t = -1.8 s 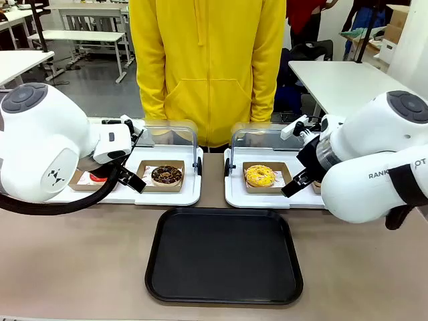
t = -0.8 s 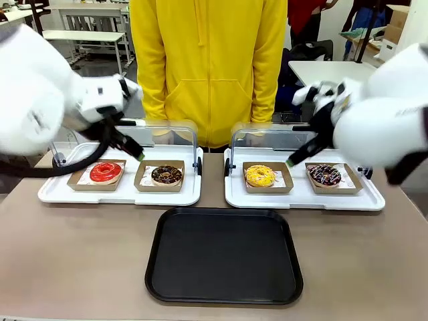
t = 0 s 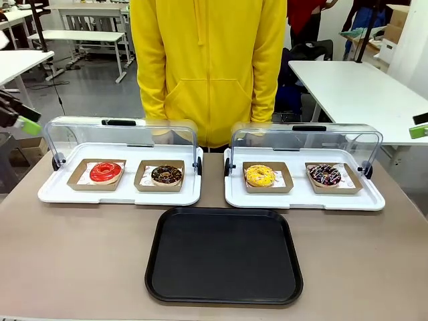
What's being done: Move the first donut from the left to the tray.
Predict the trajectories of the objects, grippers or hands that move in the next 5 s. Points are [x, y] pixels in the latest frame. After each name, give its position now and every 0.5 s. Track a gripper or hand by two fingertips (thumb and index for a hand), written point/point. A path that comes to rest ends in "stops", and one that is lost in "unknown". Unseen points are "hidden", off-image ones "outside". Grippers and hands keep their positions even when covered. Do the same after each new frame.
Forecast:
robot's left gripper: [40, 132]/[41, 119] [18, 130]/[23, 114] stops

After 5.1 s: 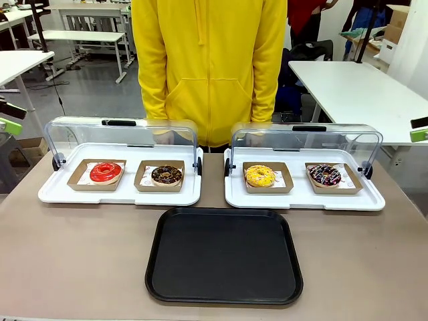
human hand on the left: [171, 145]/[165, 152] [141, 115]/[139, 127] [88, 89]/[85, 105] [84, 93]/[81, 111] [80, 98]/[78, 116] [78, 101]/[75, 121] stops
human hand on the right: [248, 146]/[252, 153] [247, 146]/[251, 153] [245, 146]/[249, 153] [240, 145]/[244, 152] [235, 144]/[239, 152] [233, 144]/[237, 152] [243, 146]/[247, 153] stops
robot's left gripper: [20, 131]/[25, 115] [20, 131]/[25, 115] [20, 131]/[25, 115] [20, 131]/[25, 115] [20, 131]/[25, 115] [20, 132]/[25, 116] [30, 141]/[37, 121] [47, 163]/[57, 143] [69, 178]/[78, 158] [70, 181]/[79, 161] [70, 187]/[79, 166]

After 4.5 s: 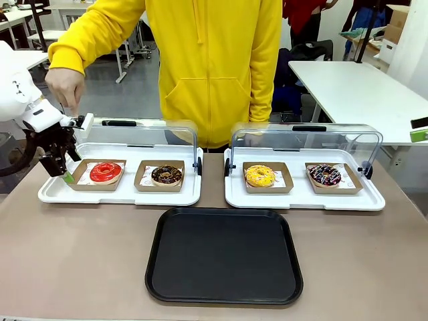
red donut in cardboard box: [98, 175] [98, 175] [98, 175] [98, 175] [98, 175] [99, 174] [100, 173] [100, 172] [101, 169] [102, 159] [121, 163]
human hand on the left: [78, 101]/[76, 120] [78, 101]/[76, 121] [78, 101]/[76, 122] [78, 101]/[76, 122] [78, 101]/[76, 122] [78, 101]/[76, 122] [93, 97]/[91, 114] [119, 103]/[118, 115] [166, 144]/[161, 151] stops
robot's left gripper: [70, 181]/[79, 161] [70, 187]/[79, 166] [74, 189]/[81, 167] [72, 191]/[79, 168] [77, 190]/[82, 174] [77, 189]/[81, 180] [78, 189]/[79, 186] [76, 189]/[76, 188] [79, 186]/[79, 185] [80, 174]/[80, 173] [95, 178]/[96, 177]

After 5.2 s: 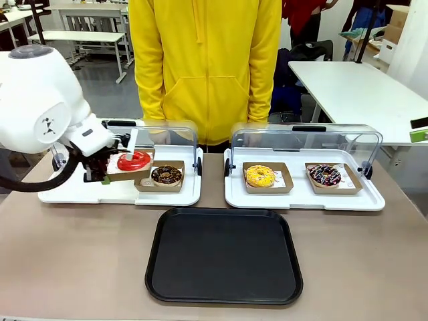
red donut in cardboard box: [129, 165] [142, 169] [139, 169] [160, 170] [203, 199] [220, 218] [230, 235] [230, 243] stops
robot's left gripper: [106, 181]/[107, 181] [119, 188]/[119, 187] [116, 187]/[116, 187] [138, 191]/[139, 191] [179, 221]/[179, 220] [201, 243]/[201, 243] [208, 261]/[208, 260] [205, 267]/[205, 266] [204, 277]/[206, 262] [205, 273]/[207, 247] [206, 263]/[209, 224]

